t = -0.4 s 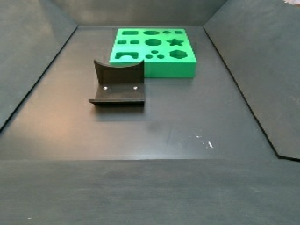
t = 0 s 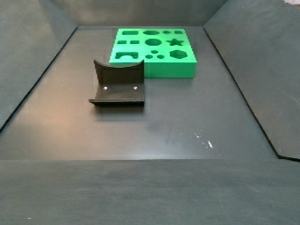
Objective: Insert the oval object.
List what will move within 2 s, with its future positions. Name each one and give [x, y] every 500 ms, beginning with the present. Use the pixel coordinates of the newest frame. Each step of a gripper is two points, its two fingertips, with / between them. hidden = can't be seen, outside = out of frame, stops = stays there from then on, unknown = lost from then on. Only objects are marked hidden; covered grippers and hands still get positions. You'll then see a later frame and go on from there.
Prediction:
blue oval peg: hidden [151, 7] [150, 15] [154, 19] [155, 25]
robot gripper: outside [142, 1]/[162, 2] [140, 10]/[160, 12] [144, 16]/[164, 17] [145, 22]/[164, 23]

